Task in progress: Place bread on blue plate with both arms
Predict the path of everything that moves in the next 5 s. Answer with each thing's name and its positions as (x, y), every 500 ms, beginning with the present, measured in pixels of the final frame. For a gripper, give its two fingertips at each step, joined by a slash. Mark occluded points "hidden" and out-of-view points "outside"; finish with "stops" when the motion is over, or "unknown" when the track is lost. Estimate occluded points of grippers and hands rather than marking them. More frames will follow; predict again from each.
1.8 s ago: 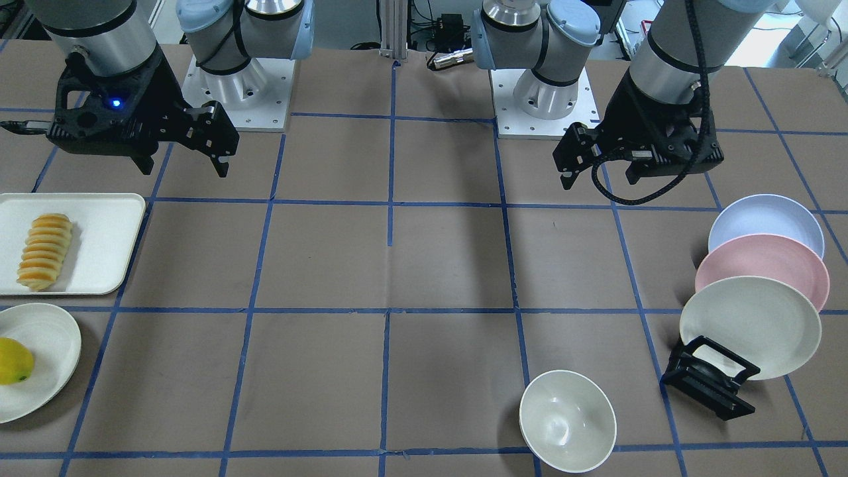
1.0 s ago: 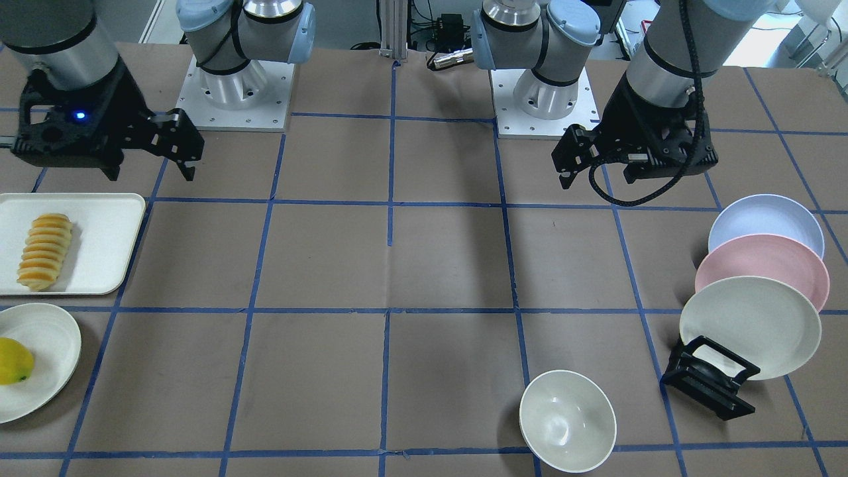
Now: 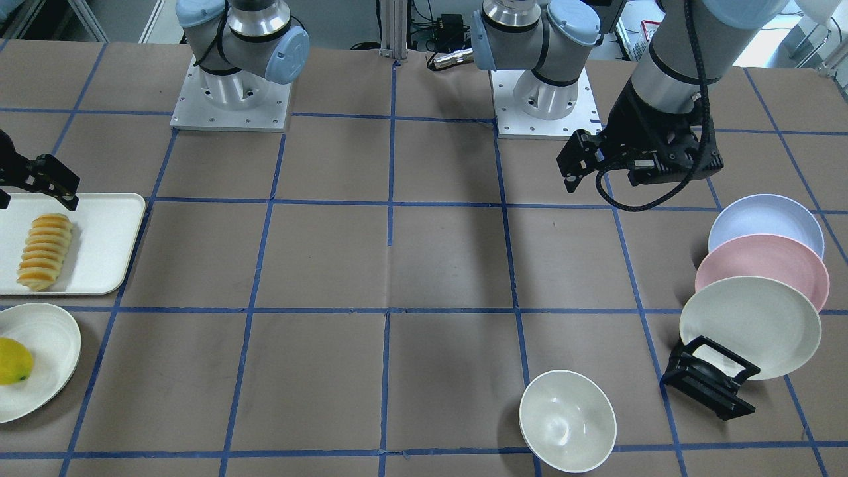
robot's left gripper: (629, 181)/(571, 187) (645, 185)/(588, 193) (740, 187)/(693, 203) (817, 178)/(776, 192) outside/(835, 193) outside/(823, 213) (829, 225)/(800, 232) (821, 232)/(793, 239) (808, 238)/(791, 242) (804, 239)/(793, 242) (809, 238)/(805, 239)
robot's right gripper: (72, 205)/(8, 203) (56, 210)/outside (37, 205)/outside (34, 207)/outside (48, 206)/outside (62, 227)/(9, 231) (60, 234)/(8, 238) (55, 241)/(2, 244) (64, 243)/(13, 247) (70, 245)/(20, 249) (73, 246)/(24, 249)

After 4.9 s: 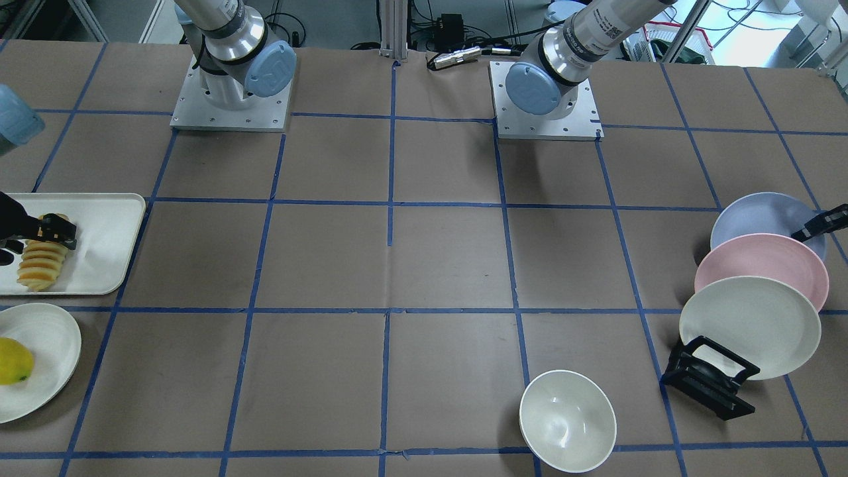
ridged bread loaf: (45, 250) (42, 250) (39, 249) (35, 248) (30, 242) (24, 236) (24, 230) (37, 223) (67, 222) (122, 232) (197, 251)
blue plate: (768, 235) (789, 213) (809, 191) (803, 185) (723, 224) (644, 262) (556, 296) (445, 317) (397, 311) (376, 305) (374, 301)
robot's left gripper: (805, 238)/(801, 239) (837, 228)/(837, 228) outside outside outside (796, 211)/(796, 211) (611, 299)/(611, 299) (484, 314)/(484, 314) (436, 311)/(436, 311) (425, 309)/(425, 309) (425, 306)/(424, 306)
robot's right gripper: (72, 246)/(23, 249) (69, 245)/(26, 247) (55, 245)/(42, 246) (42, 240)/(34, 240) (36, 234)/(27, 234) (26, 229)/(19, 229) (29, 223)/(23, 223) (49, 214)/(43, 213) (80, 212)/(74, 212) (135, 226)/(129, 226) (205, 241)/(199, 241)

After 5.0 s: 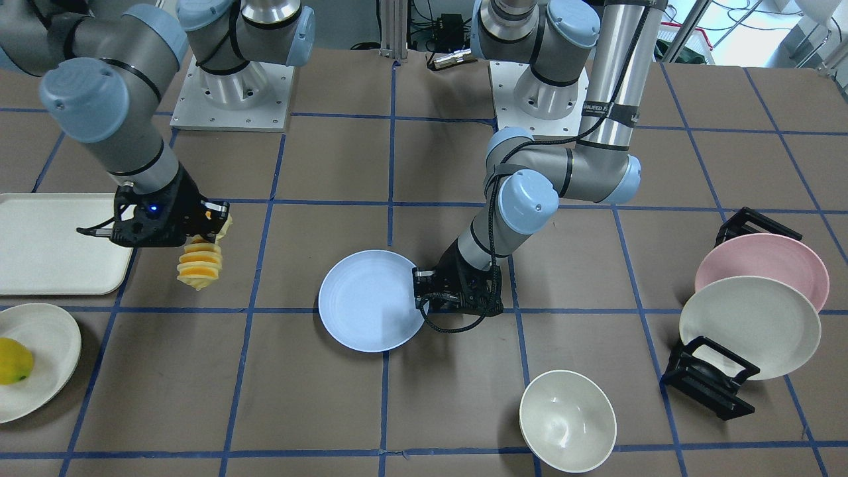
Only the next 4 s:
ridged bread loaf: (204, 253) (263, 261) (318, 270) (336, 278) (353, 286) (364, 291) stops
robot's left gripper: (428, 307)/(422, 306) (466, 314)/(422, 310) (548, 291)/(494, 296) (612, 223)/(552, 232) (615, 198)/(554, 206) (616, 196)/(556, 203) (616, 194)/(556, 198) (622, 189)/(561, 190) (632, 179)/(571, 180)
robot's right gripper: (212, 240)/(206, 240) (274, 241)/(268, 241) (346, 264)/(340, 264) (378, 274)/(372, 274) (385, 281)/(367, 280) (387, 289)/(337, 285) (346, 243)/(287, 239) (242, 194)/(172, 190) (230, 187)/(161, 185)

